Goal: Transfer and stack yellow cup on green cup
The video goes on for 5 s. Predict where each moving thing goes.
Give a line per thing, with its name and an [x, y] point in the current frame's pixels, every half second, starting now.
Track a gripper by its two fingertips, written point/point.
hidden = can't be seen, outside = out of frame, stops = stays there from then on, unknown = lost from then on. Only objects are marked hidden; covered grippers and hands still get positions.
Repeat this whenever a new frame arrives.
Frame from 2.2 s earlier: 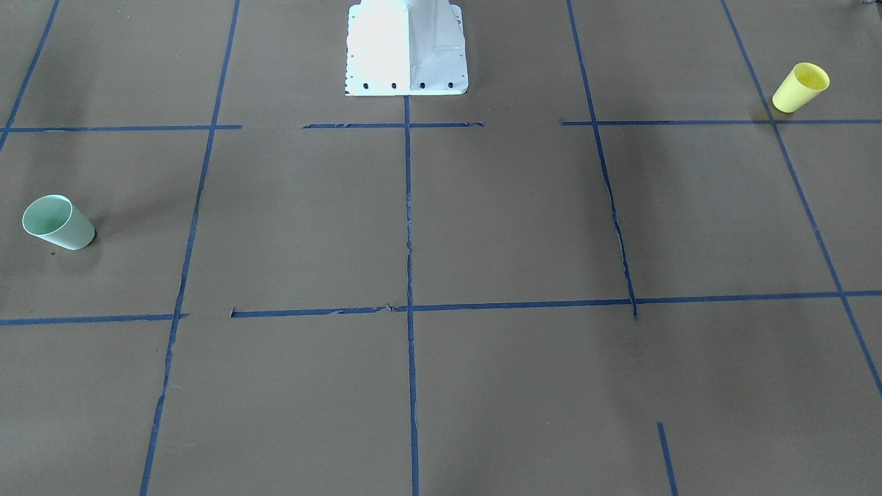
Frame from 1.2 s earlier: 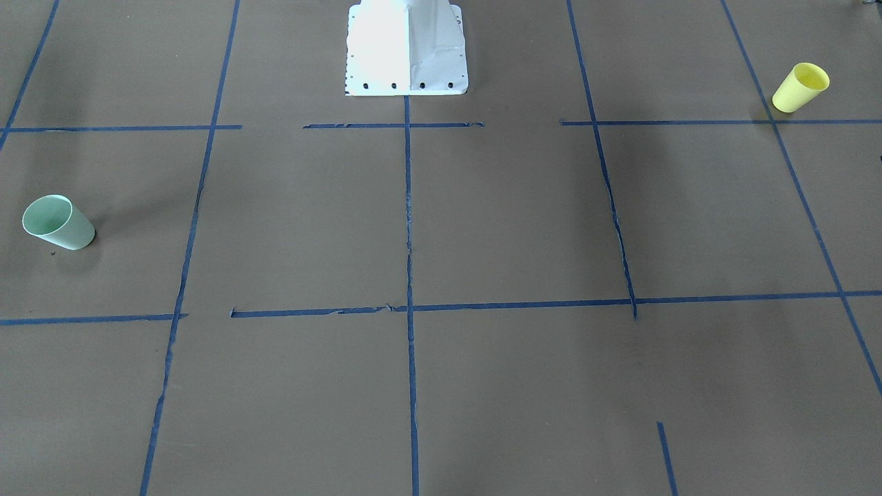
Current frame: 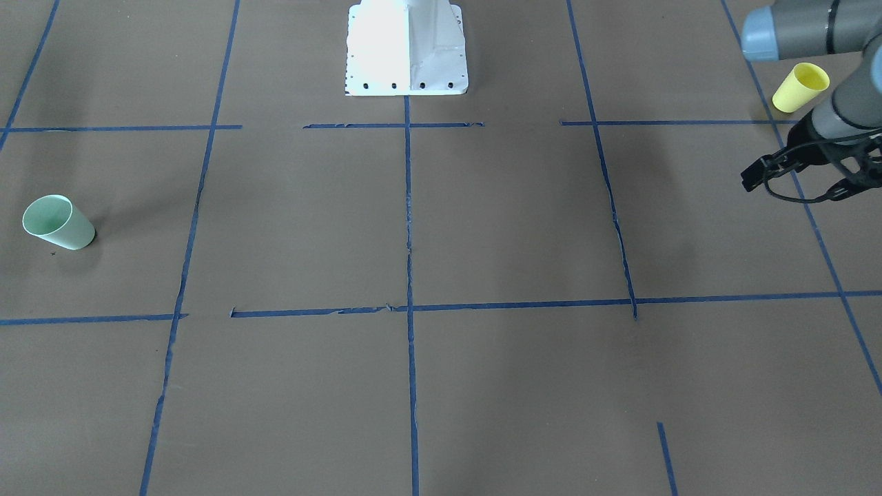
yellow cup: [799, 87] [799, 87] [799, 87] [799, 87] [800, 87] [801, 87] [802, 87] [829, 79] [855, 79] [860, 112] [828, 169]
robot's left gripper: [794, 169]/[748, 186] [757, 168]/[729, 204] [753, 124]/[750, 167] [785, 91]/[801, 128] [792, 87]/[813, 121] [778, 80]/[798, 113] [788, 81]/[808, 113] [819, 74]/[835, 100] [854, 66]/[867, 92] outside [874, 163]/[866, 194]

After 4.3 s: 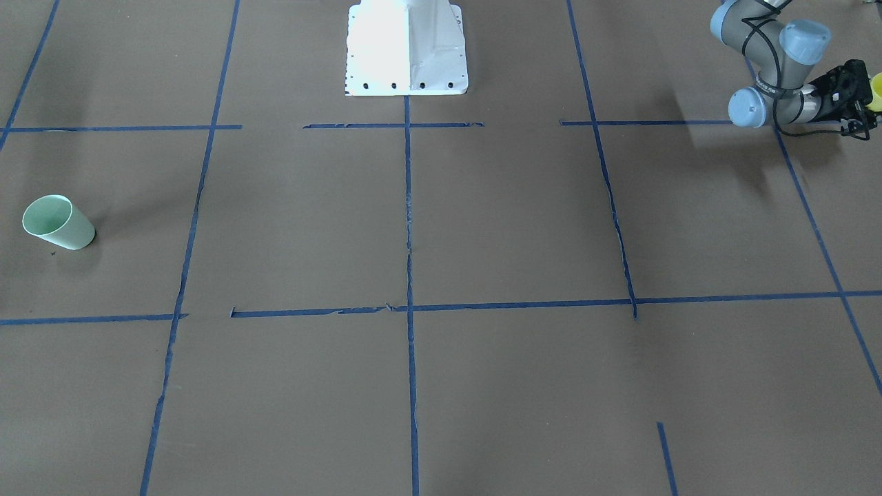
yellow cup: [871, 92] [839, 150] [807, 208] [735, 236] [642, 249] [536, 203] [430, 156] [413, 136] [413, 125] [406, 116] [398, 107]
robot's left gripper: [881, 84]/outside outside [836, 210]/[819, 239] [758, 260]/[728, 279] [653, 269]/[611, 272] [517, 231]/[480, 217] [440, 189]/[416, 164] [419, 169]/[398, 142] [417, 157]/[398, 130] [408, 144]/[391, 117] [402, 138]/[385, 111]
robot's right gripper: outside outside outside [2, 132]/outside [49, 145]/[4, 167] [109, 162]/[66, 177] [222, 156]/[180, 169] [341, 117]/[298, 131] [376, 105]/[332, 120] [395, 110]/[350, 123] [403, 104]/[360, 117]

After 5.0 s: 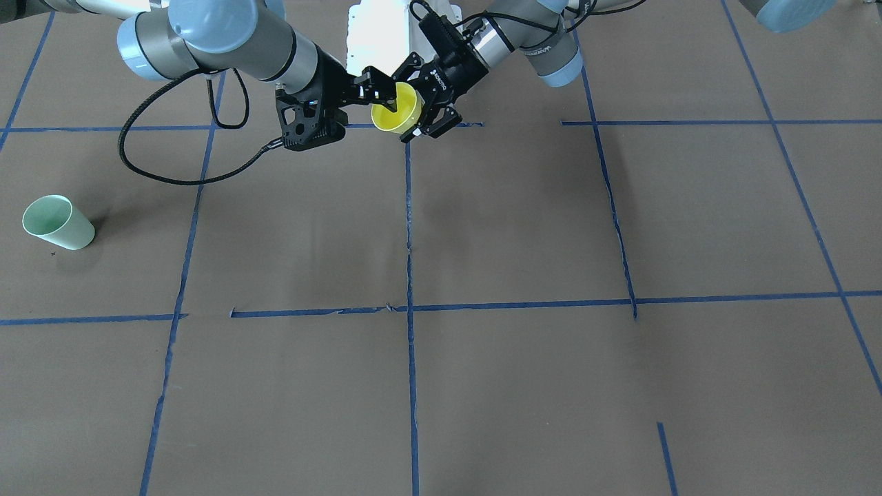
yellow cup: [398, 107] [396, 106] [394, 105] [391, 103] [365, 130] [339, 156] [238, 186] [99, 216] [47, 220] [40, 212] [33, 204]
robot's left gripper: [402, 138]/[385, 111] [398, 136]/[382, 108] [393, 131]/[376, 103] [397, 132]/[374, 93] [397, 131]/[373, 91] [397, 131]/[373, 92] [400, 135]/[375, 96] [406, 146]/[376, 107] [433, 179]/[394, 145] [452, 196]/[411, 168] [453, 197]/[412, 169]
robot's right gripper: [403, 104]/[360, 117] [407, 100]/[365, 112] [397, 107]/[383, 111] [390, 113]/[389, 113] [382, 125]/[380, 126] [351, 156]/[349, 157] [245, 203]/[243, 203] [93, 226]/[92, 226] [37, 215]/[35, 214] [39, 203]/[37, 203] [40, 198]/[39, 197]

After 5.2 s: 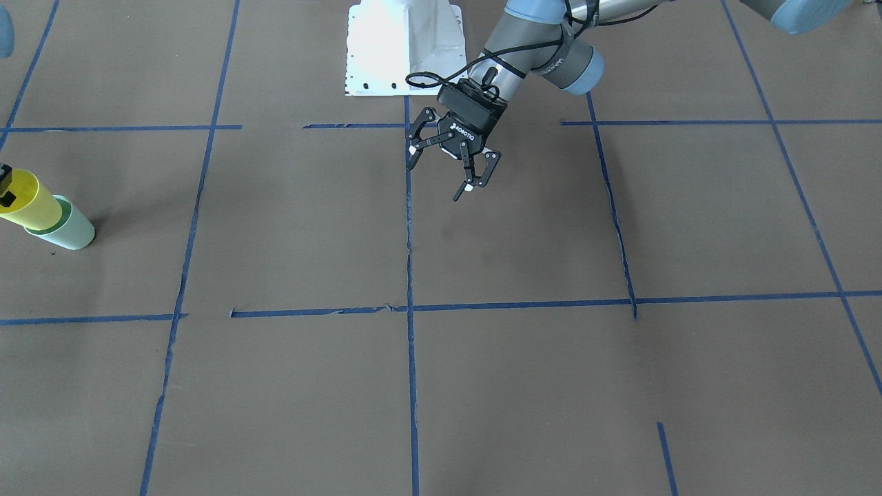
yellow cup: [30, 201] [39, 208] [47, 214] stops
robot's left gripper: [453, 197]/[412, 169] [465, 205]/[424, 178] [555, 249]/[508, 232] [712, 271]/[654, 258] outside/[840, 222] outside outside outside outside outside outside
robot's right gripper: [42, 199]/[39, 198] [57, 201]/[23, 194] outside outside outside outside stops

